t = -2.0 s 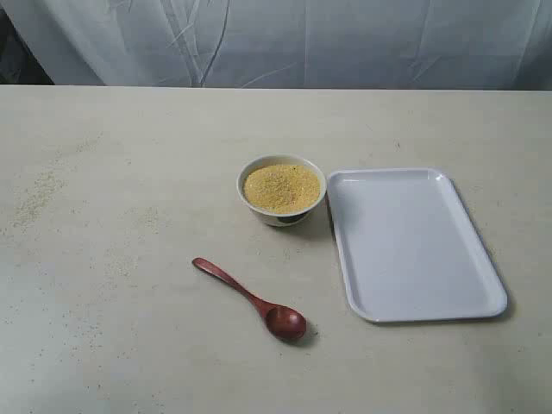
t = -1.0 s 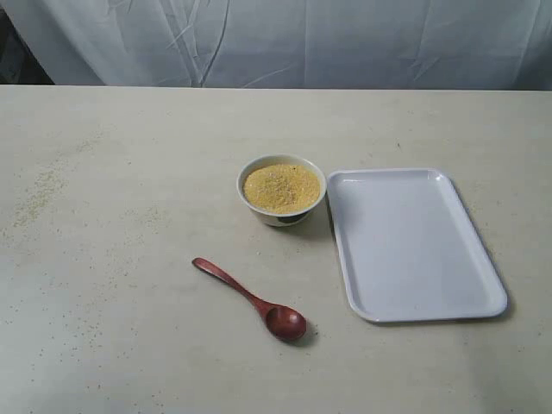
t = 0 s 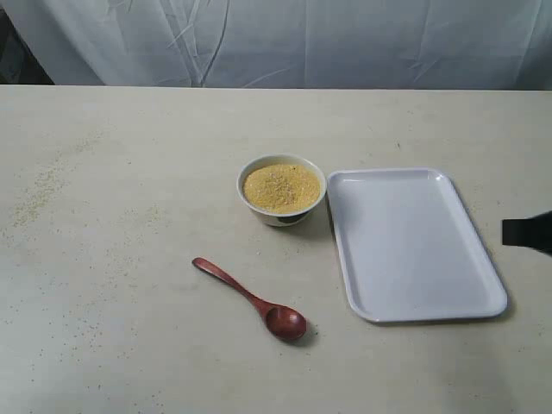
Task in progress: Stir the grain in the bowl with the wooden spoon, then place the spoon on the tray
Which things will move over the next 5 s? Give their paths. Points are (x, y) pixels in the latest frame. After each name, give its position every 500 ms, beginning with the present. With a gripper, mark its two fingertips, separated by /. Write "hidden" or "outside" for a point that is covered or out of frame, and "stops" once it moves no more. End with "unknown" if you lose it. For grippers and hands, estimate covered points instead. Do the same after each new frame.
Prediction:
dark red wooden spoon: (256, 303) (256, 303) (256, 303) (256, 303) (282, 212) (309, 122) (301, 119) (299, 154) (299, 178) stops
robot's right gripper: (534, 229)/(534, 229) (319, 229)/(319, 229) (217, 294)/(237, 273) (222, 298)/(240, 276) (257, 227)/(265, 222) (335, 93)/(344, 97) (309, 72)/(316, 76) (307, 132)/(314, 136) (300, 144)/(323, 163) (351, 106)/(352, 106) (400, 59)/(400, 59)

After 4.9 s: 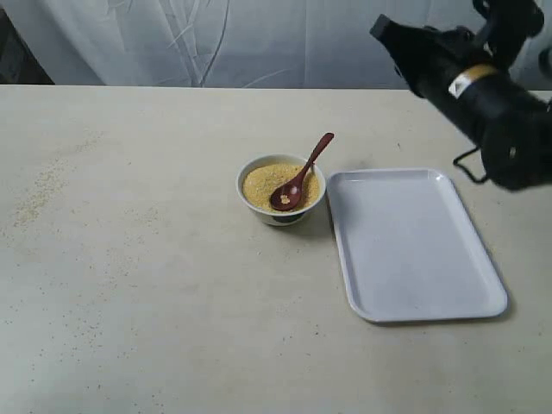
dark red wooden spoon: (299, 178) (299, 178) (299, 178) (302, 179) (308, 139) (294, 124) (289, 134) (291, 127) (292, 143) (267, 143) (277, 132)
robot's right gripper: (397, 39)/(397, 39) (357, 140)/(359, 148) (337, 125)/(349, 147) (307, 128)/(318, 148) (314, 105)/(316, 109) (271, 57)/(275, 56) (249, 81)/(253, 79) (249, 103)/(253, 101) (262, 99)/(266, 97) (239, 67)/(244, 65) (239, 112)/(243, 110)

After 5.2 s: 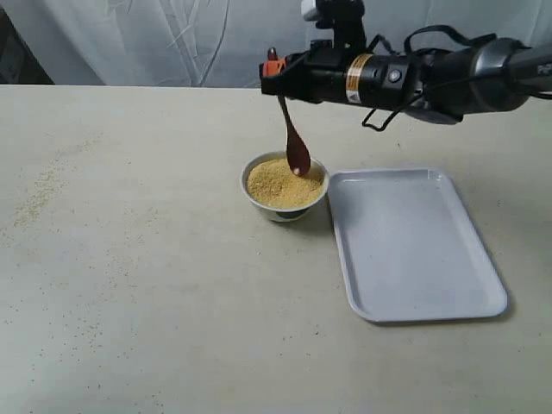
dark red wooden spoon: (291, 125) (290, 124) (282, 126) (286, 140) (287, 128) (321, 156) (391, 213) (403, 233) (404, 217) (386, 230) (386, 230)
robot's right gripper: (261, 71)/(266, 70) (252, 102)/(256, 101) (264, 78)/(269, 77) (246, 68)/(251, 66) (240, 101)/(244, 99) (272, 42)/(277, 41) (374, 131)/(376, 134) (376, 173)/(396, 192) (395, 151)/(421, 162) (373, 167)/(403, 168) (391, 81)/(392, 81)

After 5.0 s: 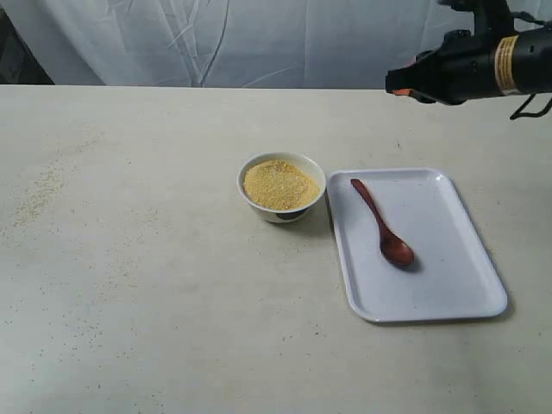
robot's right gripper: (391, 81)/(392, 81) outside (541, 128)/(542, 128) outside outside outside outside outside outside outside outside

